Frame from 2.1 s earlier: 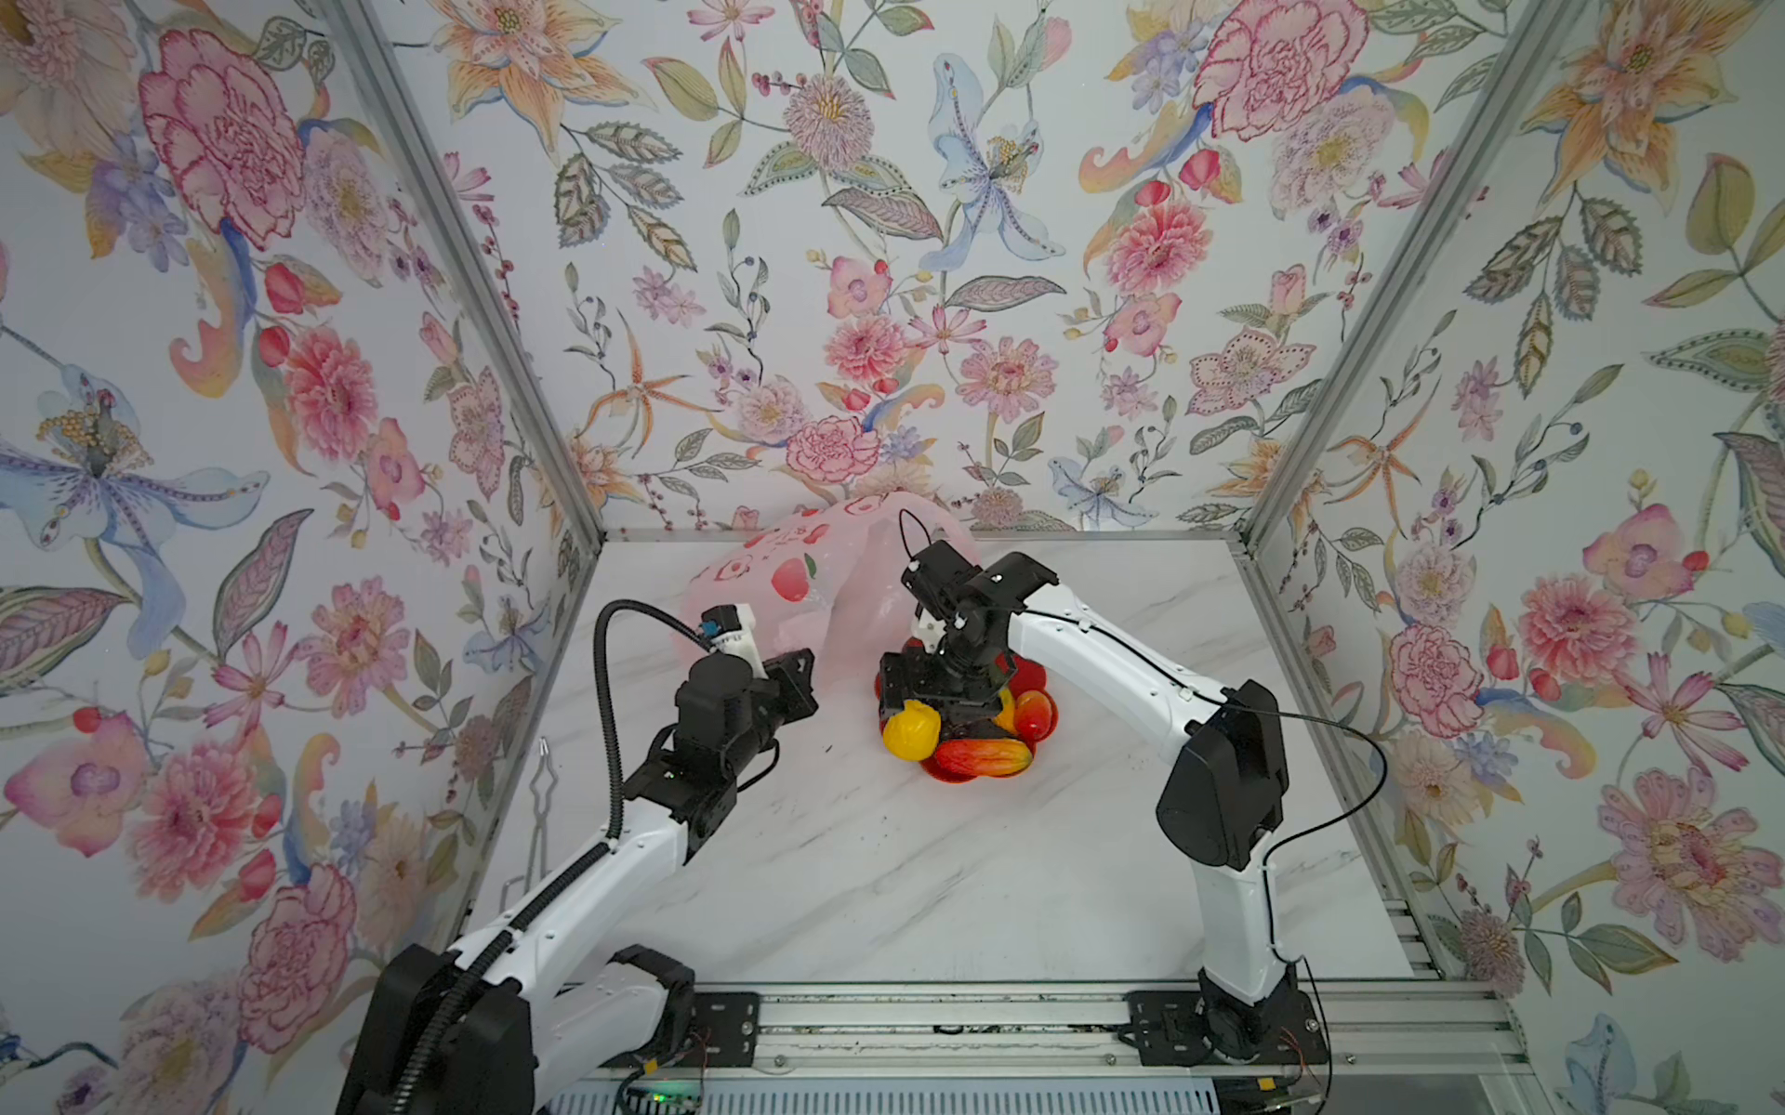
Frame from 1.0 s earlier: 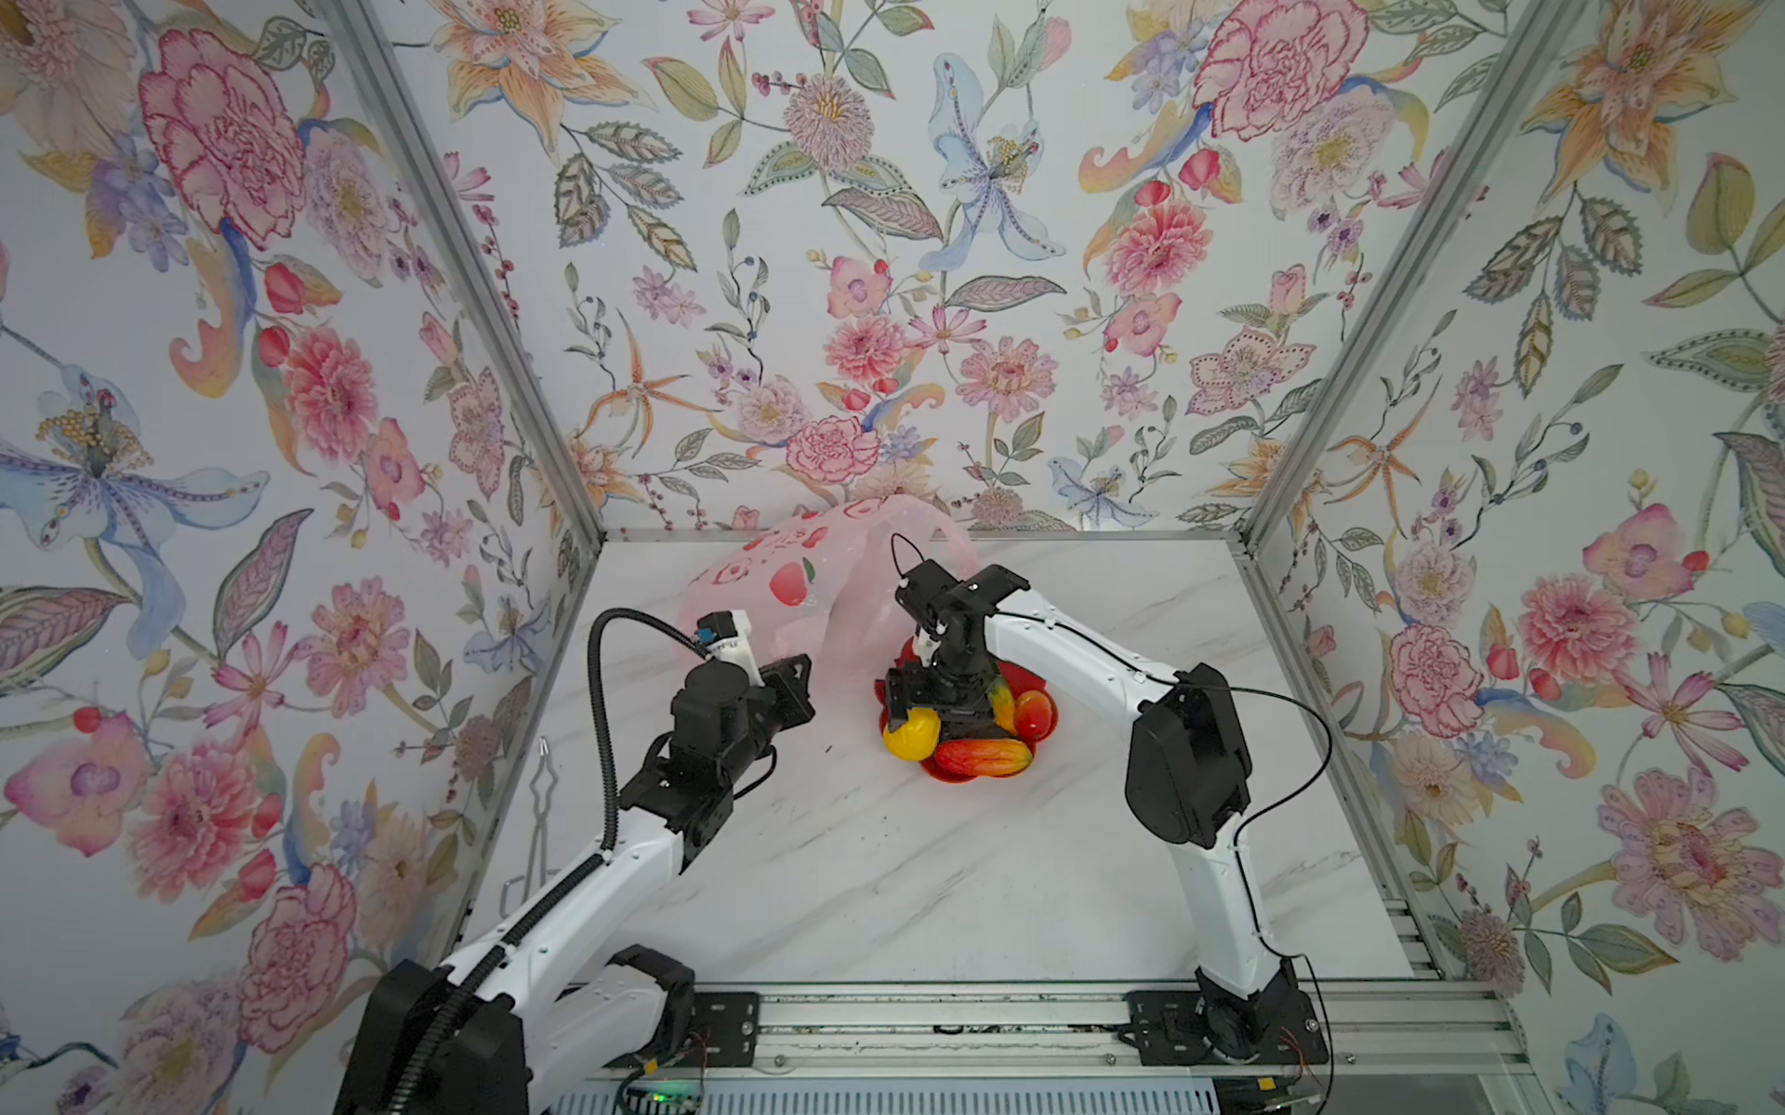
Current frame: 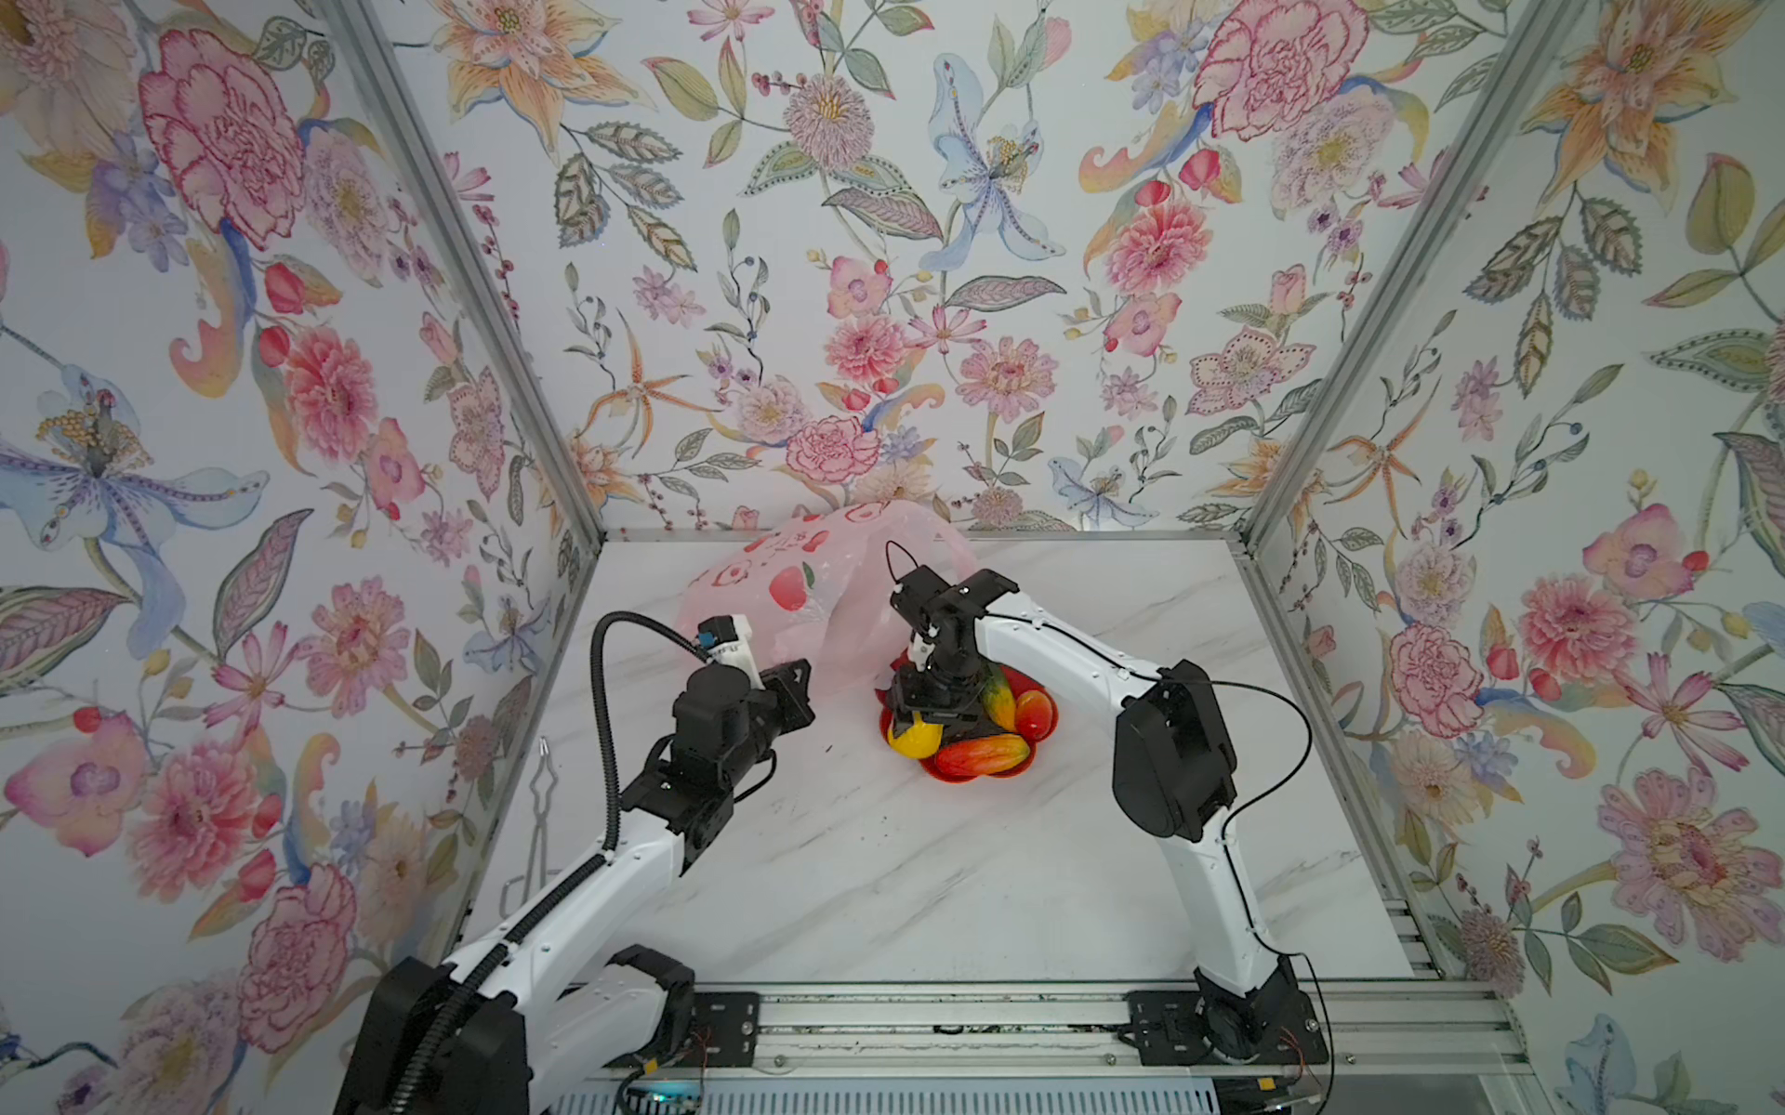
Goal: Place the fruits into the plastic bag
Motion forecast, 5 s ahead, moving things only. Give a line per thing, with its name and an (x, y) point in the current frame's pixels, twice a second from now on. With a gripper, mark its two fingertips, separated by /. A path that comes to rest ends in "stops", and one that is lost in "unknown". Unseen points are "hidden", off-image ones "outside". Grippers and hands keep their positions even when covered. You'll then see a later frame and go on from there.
yellow lemon: (915, 733) (943, 705) (950, 657) (906, 636) (876, 640) (857, 643) hidden hidden hidden hidden hidden
robot's right gripper: (897, 733)/(937, 736) (923, 708)/(960, 714) (941, 648)/(974, 664) (891, 621)/(918, 642) (855, 631)/(882, 652) (833, 632)/(860, 655) (812, 608)/(842, 641) (811, 609)/(841, 642) (822, 597)/(855, 628) (871, 604)/(916, 625) (930, 619)/(988, 628)

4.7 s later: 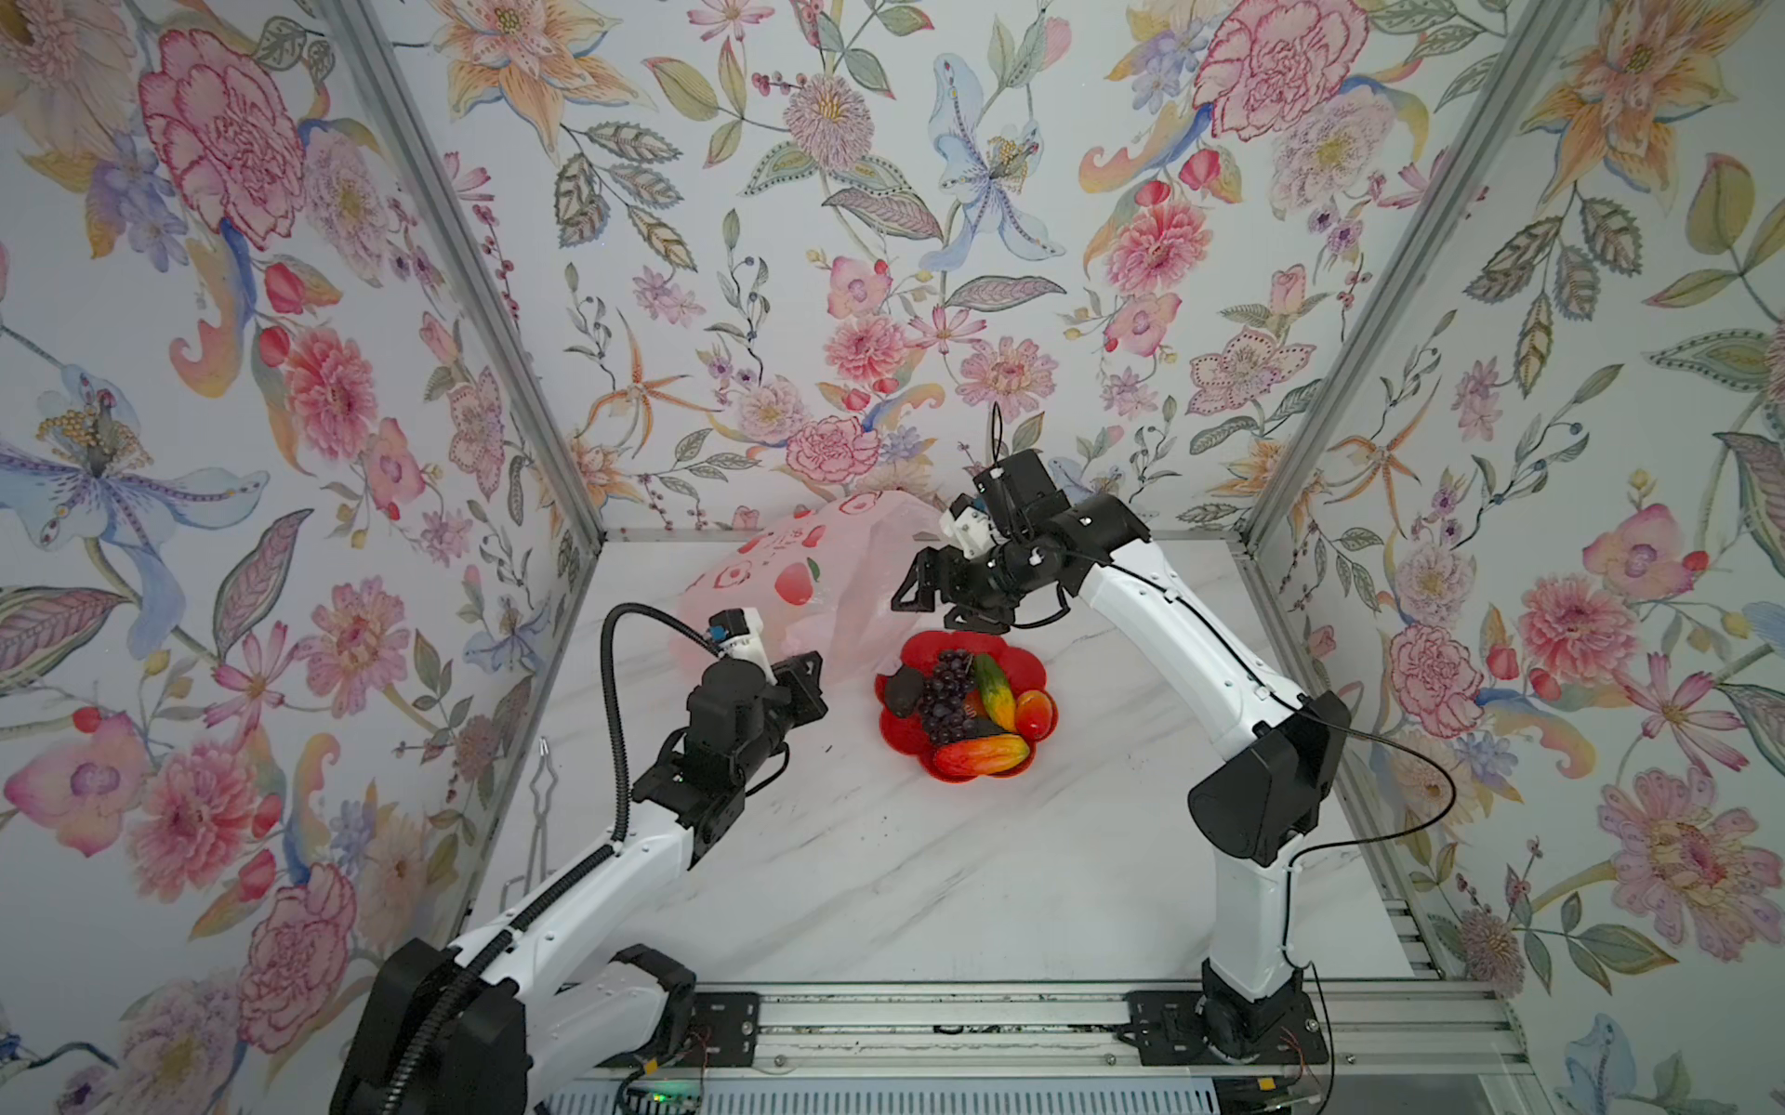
green-yellow mango: (996, 694) (996, 694) (996, 694) (996, 694) (996, 694) (996, 694) (995, 693) (989, 667) (960, 625) (903, 597) (850, 615)
small red-yellow peach: (1035, 716) (1035, 716) (1035, 716) (1035, 716) (1035, 716) (1035, 716) (1032, 715) (1005, 708) (990, 705) stops
robot's right gripper: (894, 605)/(944, 623) (956, 645)/(1019, 647) (976, 718)/(1039, 710) (974, 708)/(1026, 700) (982, 692)/(1021, 687) (977, 696)/(1015, 690) (980, 694)/(1003, 690) (975, 661)/(997, 659) (962, 605)/(984, 611) (892, 582)/(907, 597) (825, 603)/(841, 621)

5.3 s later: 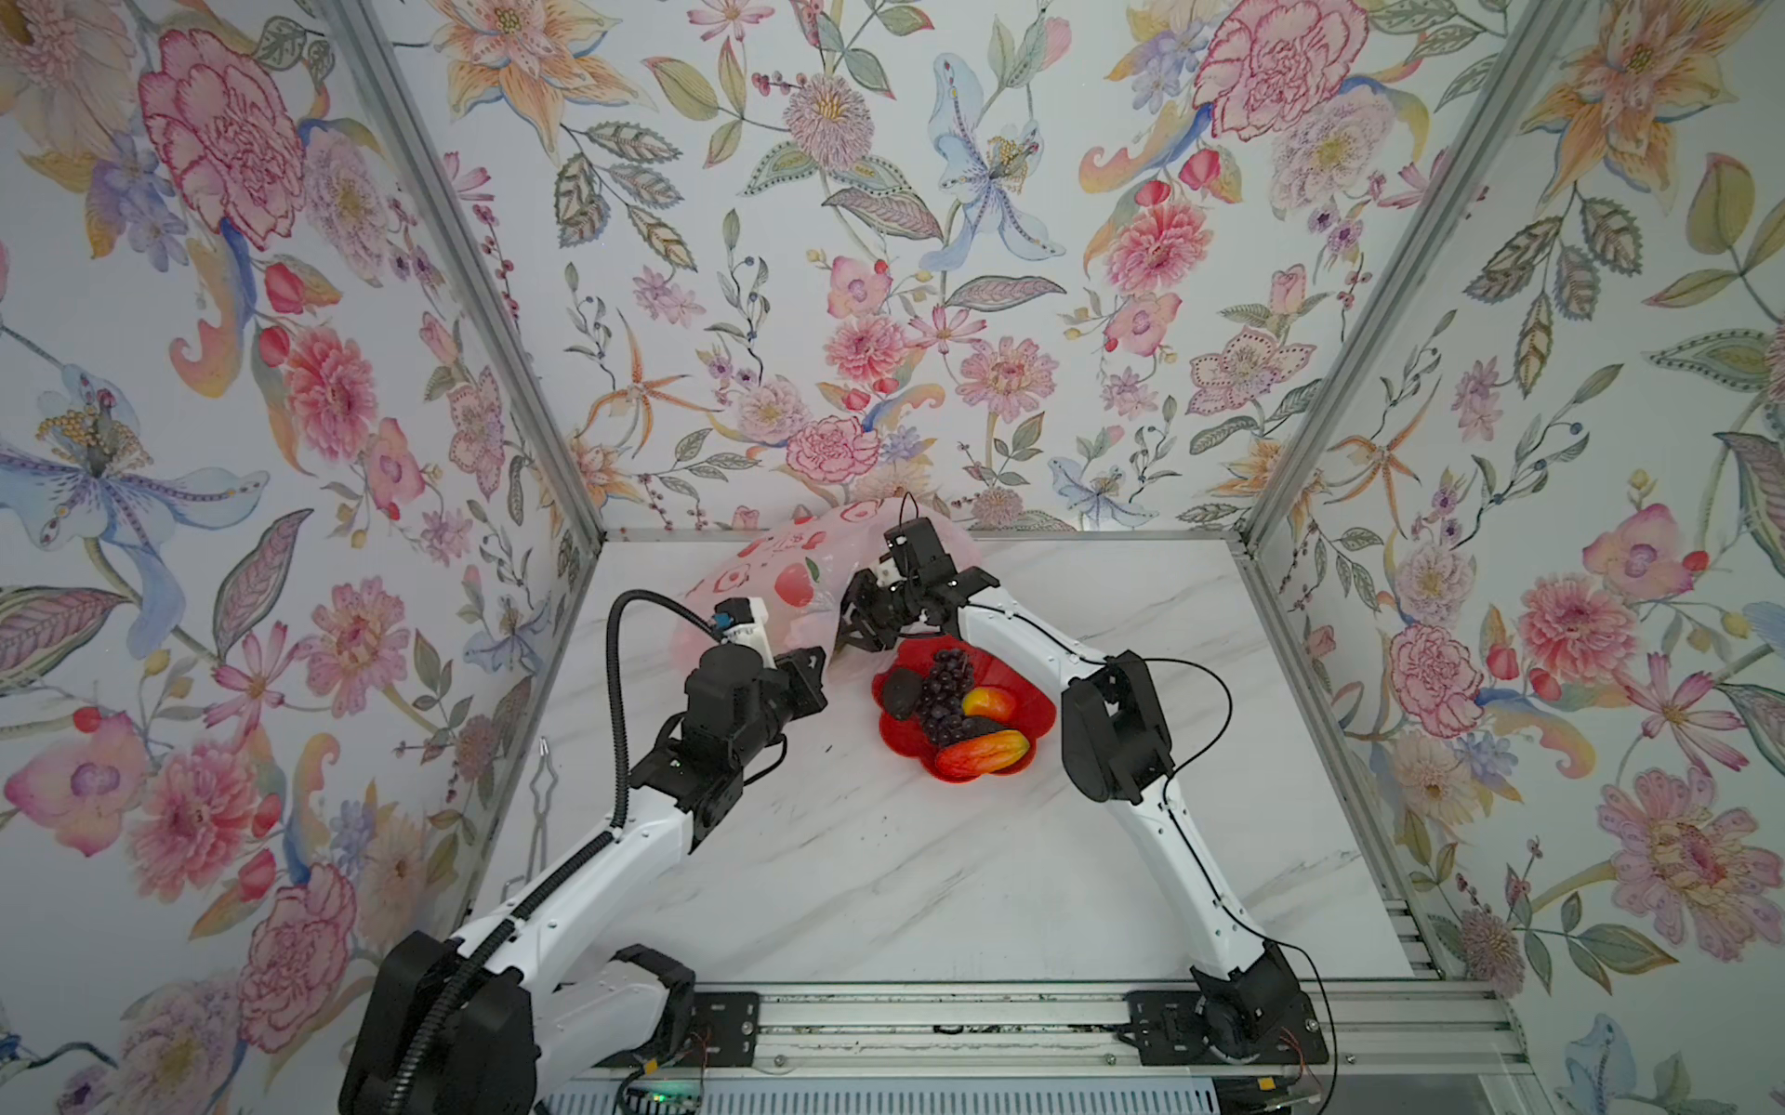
dark avocado: (901, 691) (901, 691) (901, 691) (901, 691) (901, 691) (901, 691) (896, 691) (895, 691) (918, 689) (911, 655) (872, 609)
robot's right gripper: (812, 609)/(833, 635) (806, 601)/(831, 635) (828, 591)/(859, 623) (875, 638)/(914, 660) (887, 678)/(926, 694) (883, 678)/(921, 693) (880, 681)/(917, 695) (881, 685)/(916, 698) (896, 688)/(929, 699) (925, 651)/(958, 666) (866, 586)/(891, 608)

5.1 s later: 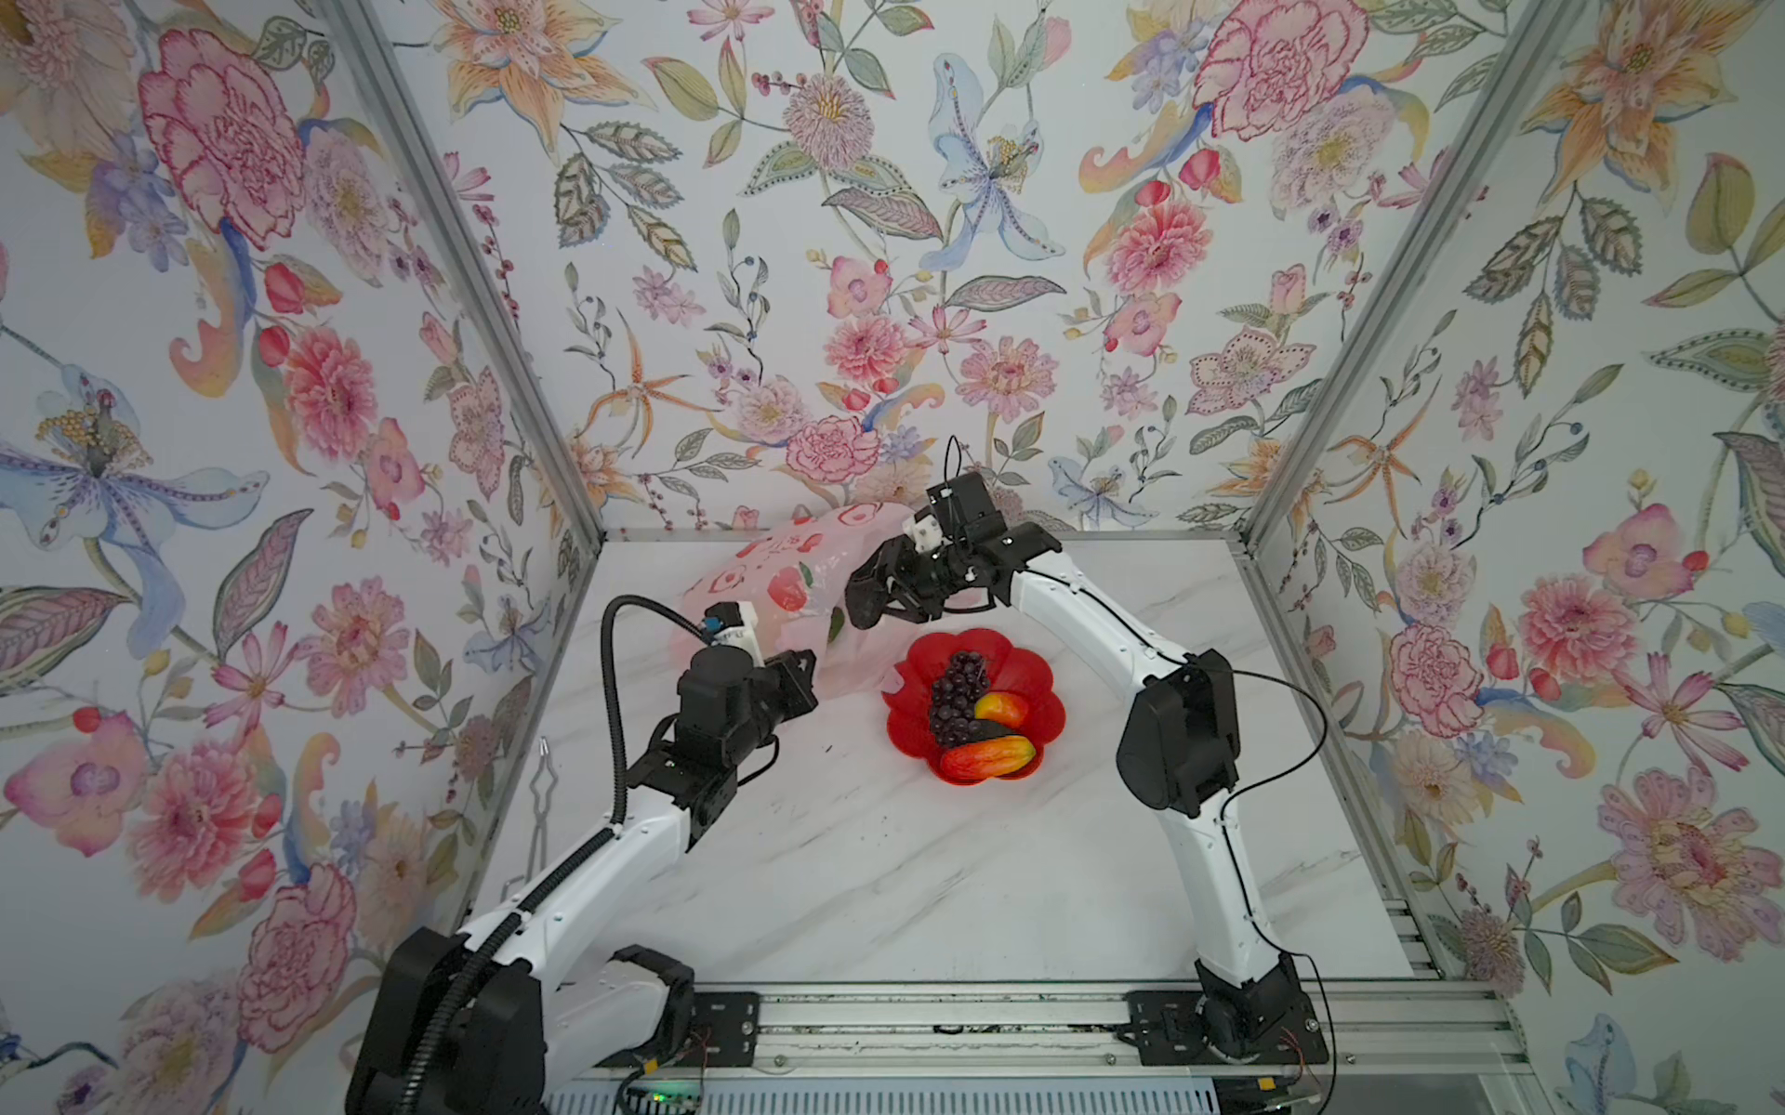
robot's right gripper: (849, 582)/(873, 606) (807, 596)/(823, 623) (783, 572)/(799, 615) (784, 563)/(803, 615) (784, 582)/(811, 630) (809, 580)/(854, 616) (906, 639)/(971, 654) (980, 735)/(1054, 736) (986, 752)/(1058, 776) (1005, 759)/(1060, 798) (1004, 767)/(1053, 804)

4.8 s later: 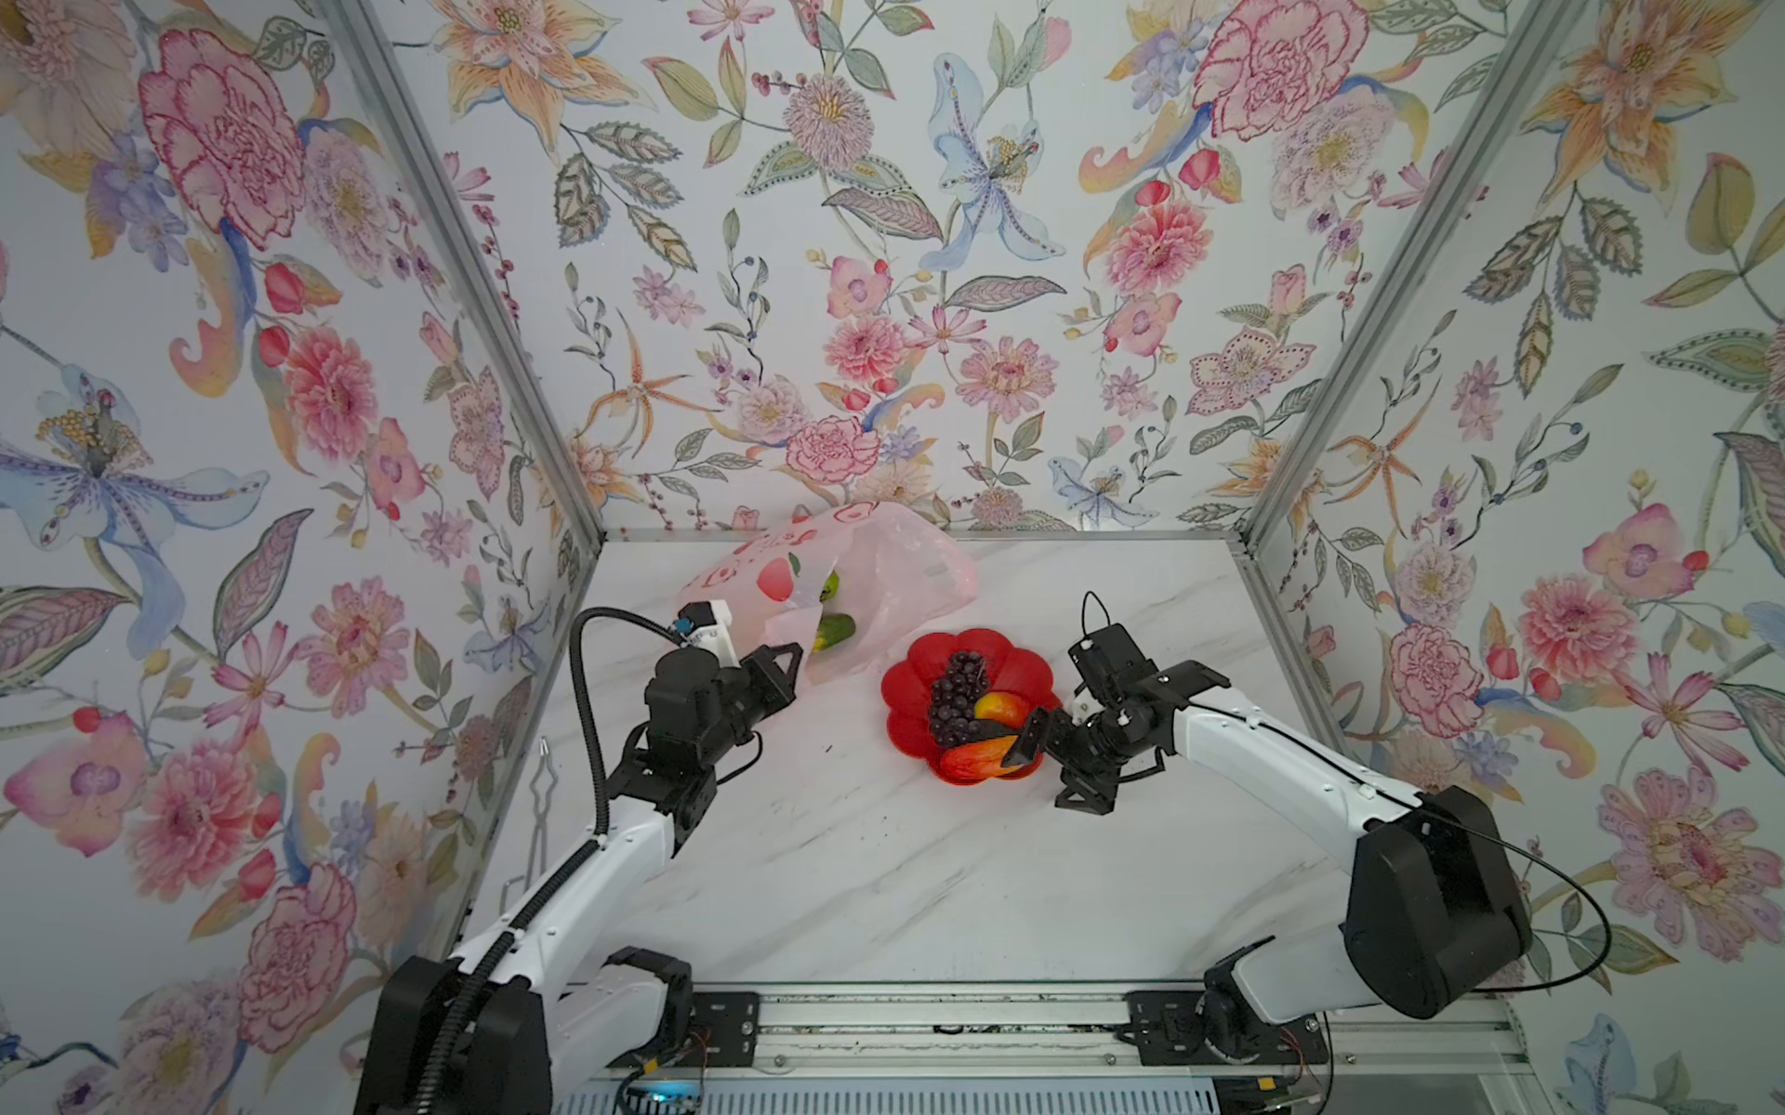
long red-orange mango: (987, 758) (987, 758) (987, 758) (983, 757) (976, 753) (979, 748) (990, 726) (988, 718) (968, 693) (920, 642) (850, 611)
robot's right gripper: (1004, 764)/(1055, 802) (1001, 758)/(1045, 793) (994, 741)/(1027, 768) (993, 739)/(1023, 764) (993, 728)/(1009, 742) (997, 721)/(1012, 734) (1010, 702)/(1023, 716) (1011, 698)/(1024, 712) (1009, 675)/(1021, 689) (964, 615)/(975, 629) (861, 589)/(872, 602)

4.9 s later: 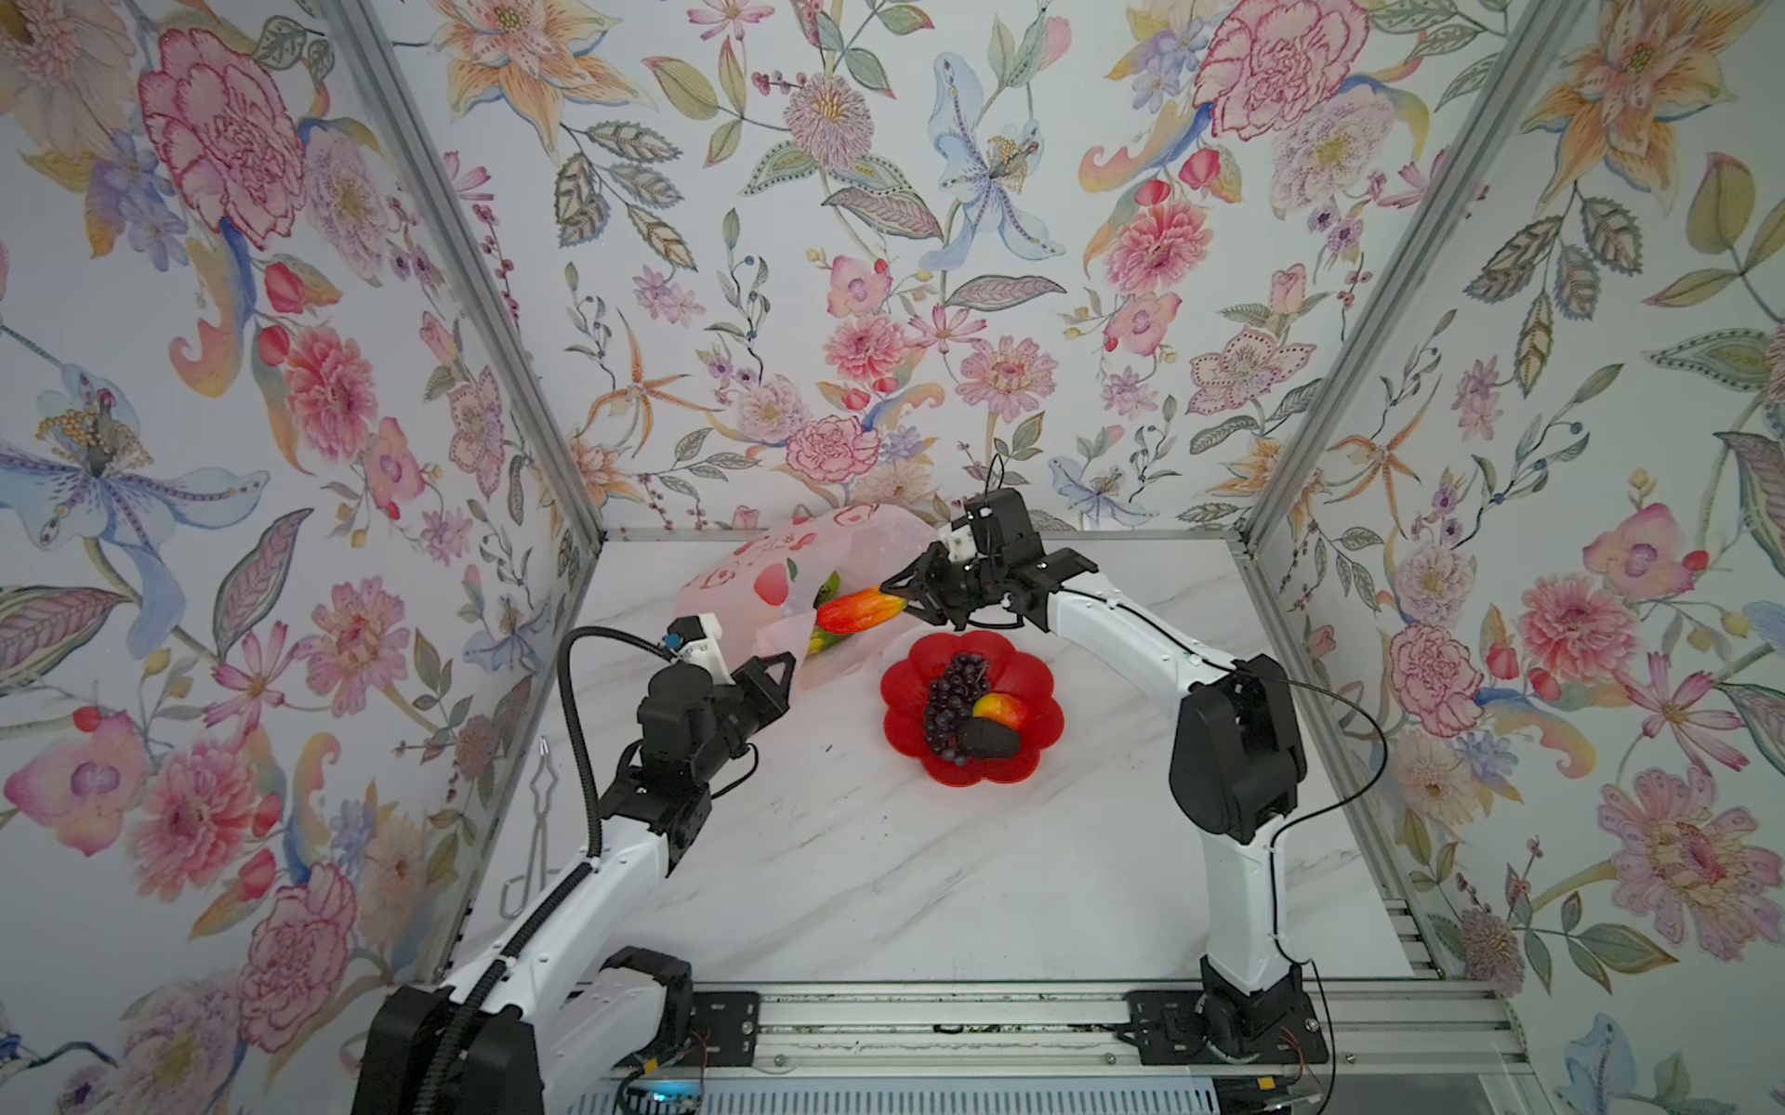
long red-orange mango: (859, 610) (812, 613) (803, 619) hidden hidden hidden hidden hidden hidden hidden hidden
robot's right gripper: (882, 589)/(892, 602) (816, 598)/(826, 611) (804, 586)/(820, 612) (804, 588)/(822, 615) (806, 576)/(825, 603) (821, 575)/(844, 599) (893, 593)/(926, 610) (986, 627)/(1046, 655) (1009, 650)/(1072, 676) (1001, 654)/(1063, 675) (977, 698)/(1040, 709)

